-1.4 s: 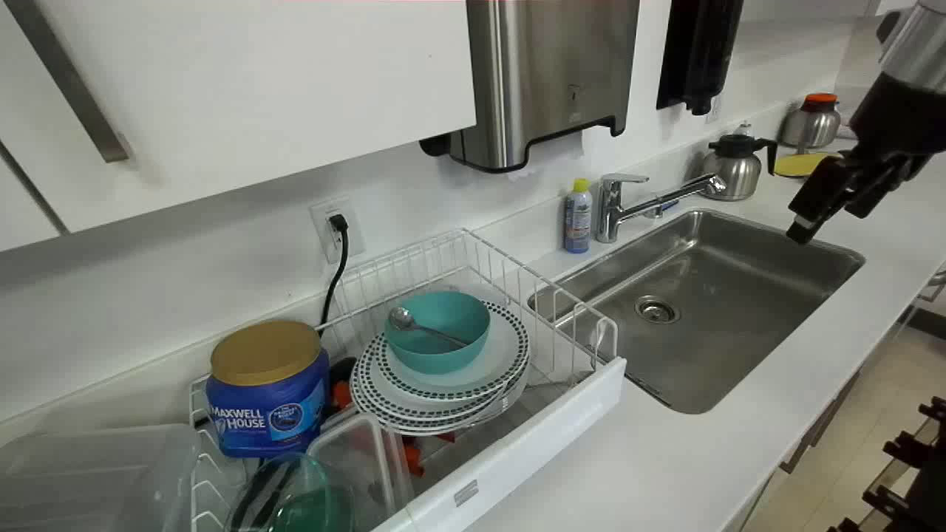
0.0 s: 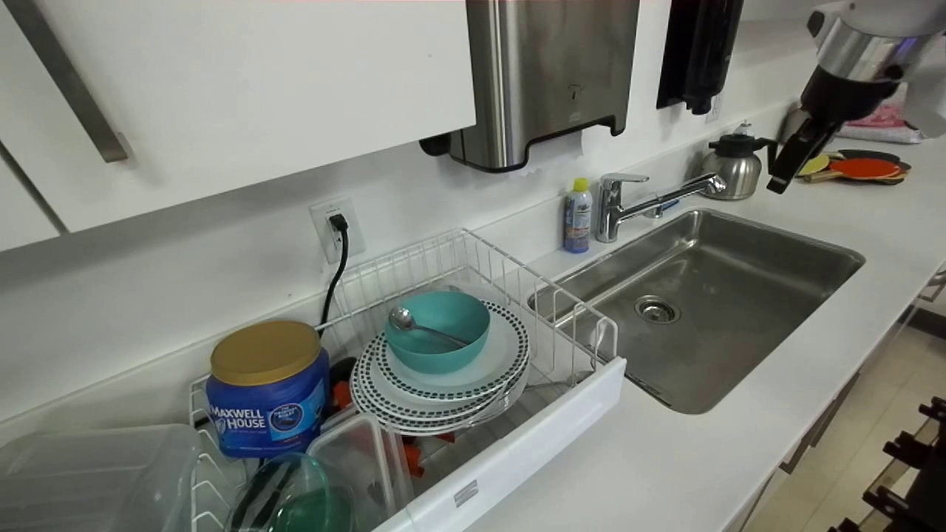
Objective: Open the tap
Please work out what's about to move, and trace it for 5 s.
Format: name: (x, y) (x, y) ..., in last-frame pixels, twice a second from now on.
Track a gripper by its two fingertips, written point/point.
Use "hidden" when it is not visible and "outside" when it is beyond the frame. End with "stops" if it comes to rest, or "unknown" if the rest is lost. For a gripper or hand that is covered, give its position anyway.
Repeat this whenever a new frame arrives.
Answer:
gripper: (805, 155)/(774, 189) (786, 147)/(763, 182) (762, 134)/(748, 175) (736, 133)/(740, 176) (724, 128)/(731, 170) (712, 128)/(722, 170) (691, 154)/(697, 194) (679, 161)/(684, 200) (642, 161)/(650, 198) stops

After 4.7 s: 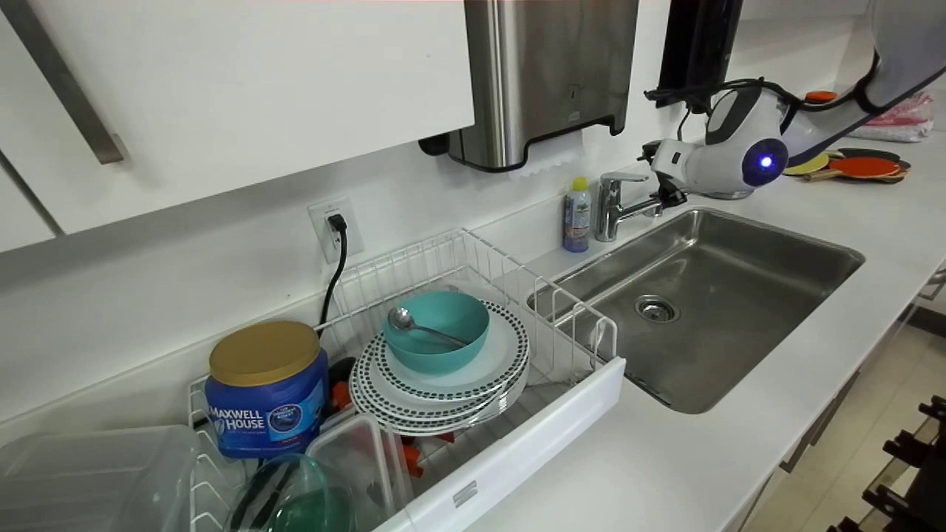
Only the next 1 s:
gripper: (640, 163)/(652, 196) (633, 167)/(643, 197) (629, 172)/(632, 183)

